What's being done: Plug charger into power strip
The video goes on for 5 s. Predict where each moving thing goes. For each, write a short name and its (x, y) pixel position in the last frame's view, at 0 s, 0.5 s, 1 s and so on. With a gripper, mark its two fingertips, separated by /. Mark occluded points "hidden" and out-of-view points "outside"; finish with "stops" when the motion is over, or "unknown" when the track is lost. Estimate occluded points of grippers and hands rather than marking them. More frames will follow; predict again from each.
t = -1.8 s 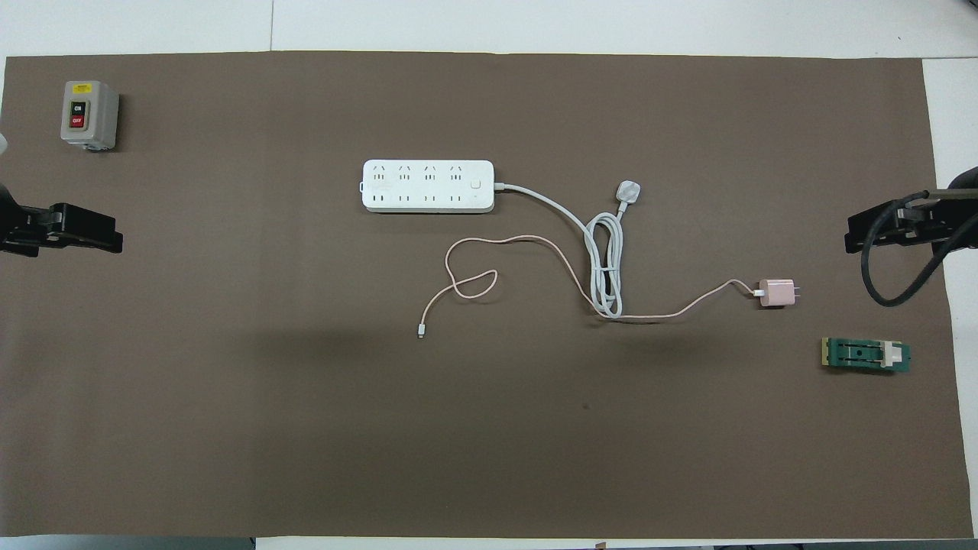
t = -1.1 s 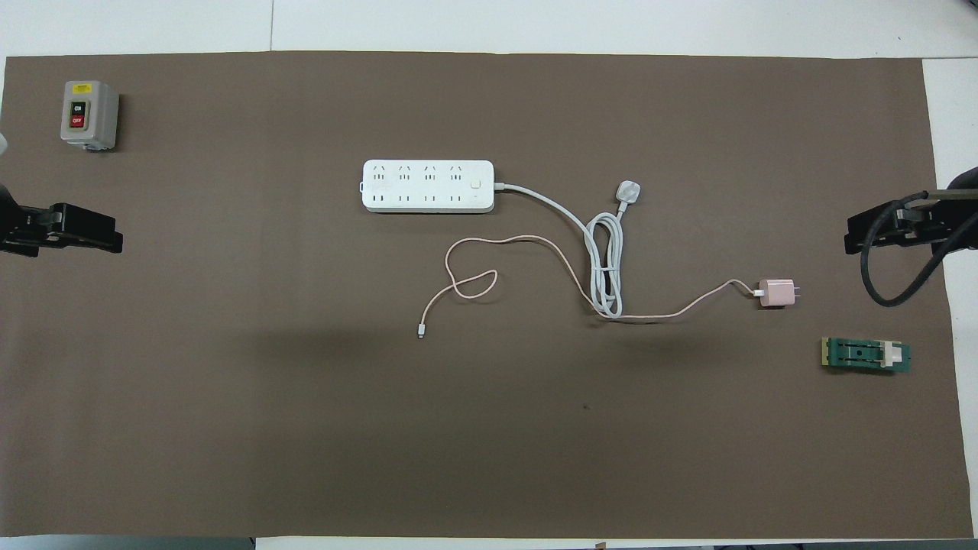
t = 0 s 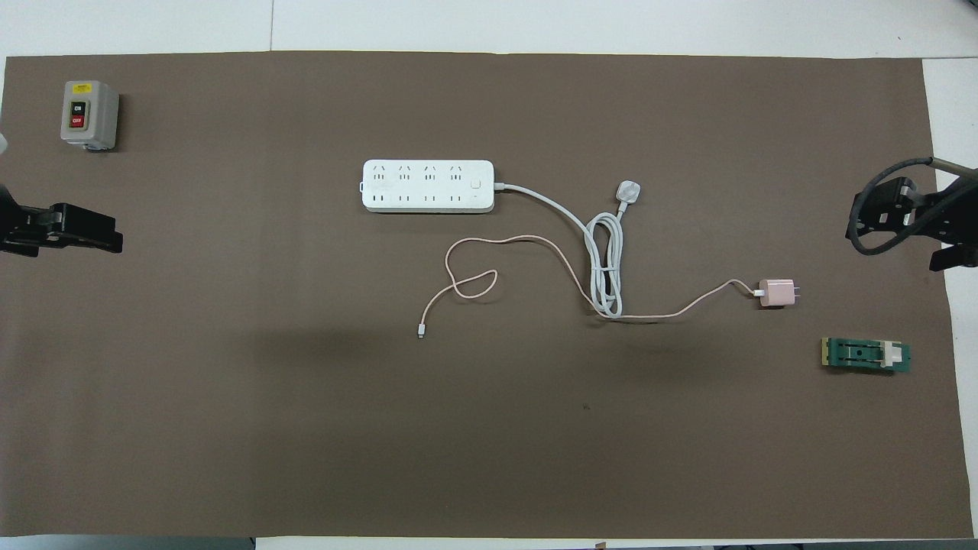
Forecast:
pink charger with cable: (776, 292) (776, 292) (776, 292) (776, 292) (776, 292) (776, 292) (776, 292) (776, 292) (776, 292) (776, 292) (758, 262)
robot's left gripper: (110, 244)/(30, 249) (119, 236)/(43, 242) (234, 228)/(192, 245) (315, 224)/(305, 242) (364, 239)/(371, 254) (386, 231)/(396, 241) (412, 213)/(421, 223) (412, 214)/(421, 227) (414, 216)/(423, 233) (421, 220)/(430, 237) (426, 220)/(432, 237)
robot's right gripper: (918, 270)/(845, 229) (899, 292)/(852, 228) (882, 300)/(861, 237) (844, 297)/(829, 237) (819, 316)/(807, 258) (807, 328)/(788, 275) (807, 326)/(788, 274) (797, 322)/(783, 270) (791, 320)/(778, 268) (781, 315)/(772, 278) (770, 288)/(765, 262)

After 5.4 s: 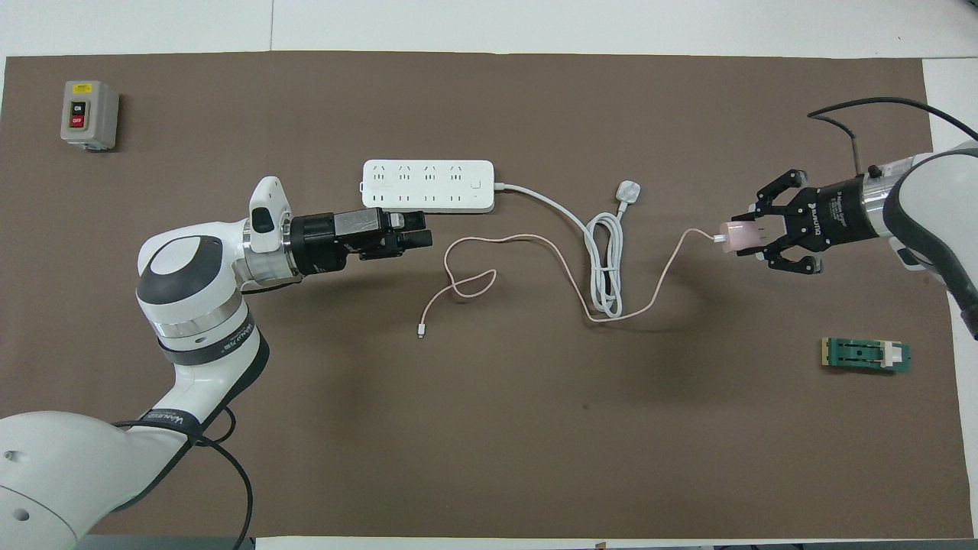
pink charger with cable: (743, 235) (699, 224) (645, 212) (551, 215) (495, 232) (480, 231) (457, 221) (445, 208) stops
robot's right gripper: (743, 251)/(738, 223) (683, 233)/(678, 202) (606, 228)/(603, 197) (537, 236)/(535, 203) (493, 249)/(491, 216) (470, 253)/(469, 220) (450, 235)/(449, 203) stops

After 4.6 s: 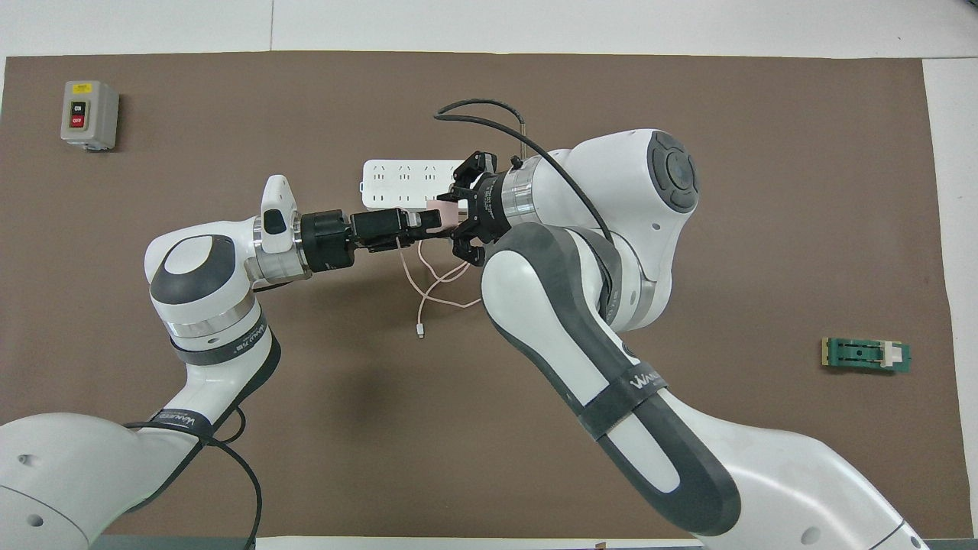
pink charger with cable: (442, 214) (443, 212) (443, 212) (430, 200) (368, 185) (303, 184) (243, 185) (216, 174) (193, 171) (194, 178) (222, 182)
robot's left gripper: (436, 215)/(437, 226) (441, 217)/(441, 221) (441, 217)/(441, 221) (422, 201)/(423, 206) (380, 183)/(378, 190) (285, 191)/(274, 198) (237, 188)/(221, 194) (212, 170)/(196, 182) (195, 163)/(183, 182) (164, 164)/(153, 185) (240, 176)/(233, 197)
robot's right gripper: (442, 233)/(442, 201) (443, 231)/(443, 199) (443, 232)/(443, 199) (449, 248)/(450, 185) (487, 232)/(487, 167) (605, 221)/(589, 153) (689, 248)/(649, 186) (795, 248)/(735, 201) (867, 247)/(789, 228) (878, 248)/(799, 231) (900, 252)/(820, 246)

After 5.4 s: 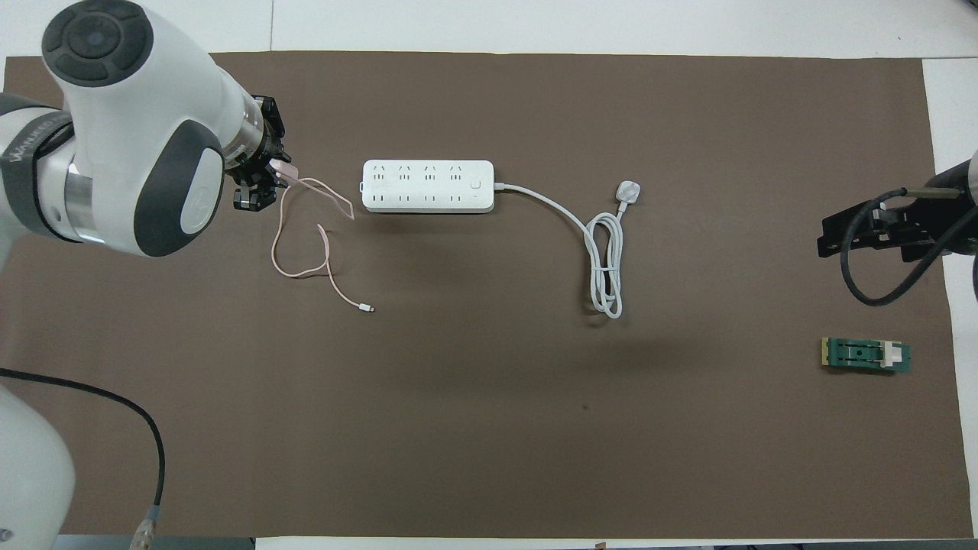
robot's left gripper: (282, 162)/(279, 183) (315, 166)/(316, 186) (344, 167)/(346, 186) (361, 173)/(362, 192) (367, 174)/(368, 192) (380, 179)/(380, 197) (380, 183)/(380, 201) stops
robot's right gripper: (903, 251)/(824, 247) (922, 256)/(843, 250) (932, 249)/(853, 250) stops

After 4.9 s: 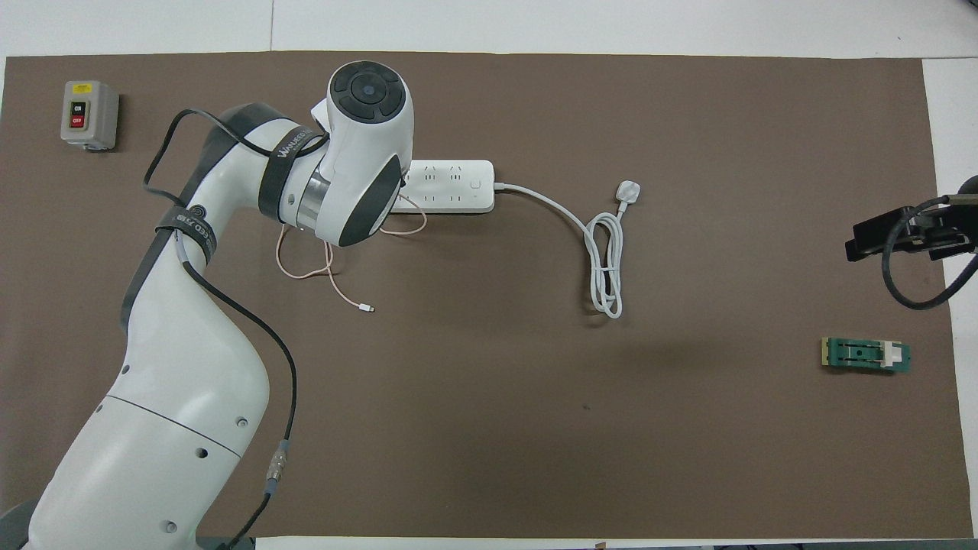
robot's left gripper: (381, 187)/(379, 205) (388, 180)/(384, 212) (357, 140)/(351, 199) (230, 116)/(202, 183) (54, 145)/outside outside (25, 254)/outside (75, 259)/outside (95, 260)/(7, 269) (106, 265)/(19, 266) (106, 265)/(20, 265)

